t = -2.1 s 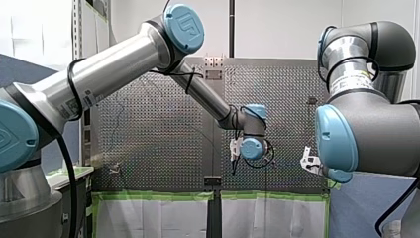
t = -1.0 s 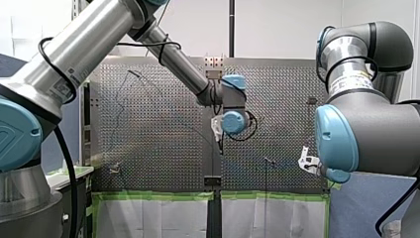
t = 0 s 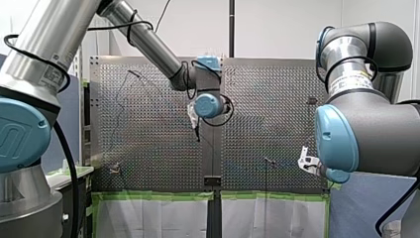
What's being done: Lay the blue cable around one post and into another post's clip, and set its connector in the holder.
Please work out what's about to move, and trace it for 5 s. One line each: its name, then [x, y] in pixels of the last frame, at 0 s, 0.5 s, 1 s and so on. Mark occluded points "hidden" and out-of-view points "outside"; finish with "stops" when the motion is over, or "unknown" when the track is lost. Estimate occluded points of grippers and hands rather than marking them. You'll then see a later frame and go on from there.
blue cable with connector: [210, 143] [210, 143] [210, 142] [210, 142] [210, 141] [210, 137] [210, 132] [210, 129] stops
robot's left gripper: [226, 105] [217, 97] [206, 98] [199, 119] [189, 136] [181, 146] stops
robot's right gripper: [313, 164] [312, 164] [311, 164] [311, 163] [314, 161] [311, 145] [300, 129] [294, 113] [296, 106] [298, 98] [303, 98]

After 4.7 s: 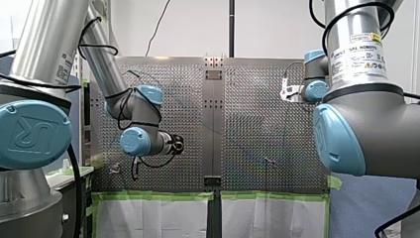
robot's right gripper: [299, 97] [306, 99] [315, 101] [316, 100] [312, 103] [315, 100] [318, 101] [314, 101] [314, 100] [314, 102] [312, 104]

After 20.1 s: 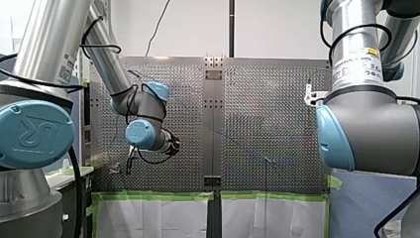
robot's left gripper: [176, 147] [176, 147] [176, 147] [176, 147] [176, 147] [177, 147] [177, 147] [179, 137] [178, 131] [174, 131] [174, 132]
robot's right gripper: [315, 100] [317, 100] [323, 101] [333, 105] [341, 108] [332, 107] [318, 116] [293, 117] [272, 118] [261, 121] [251, 126]

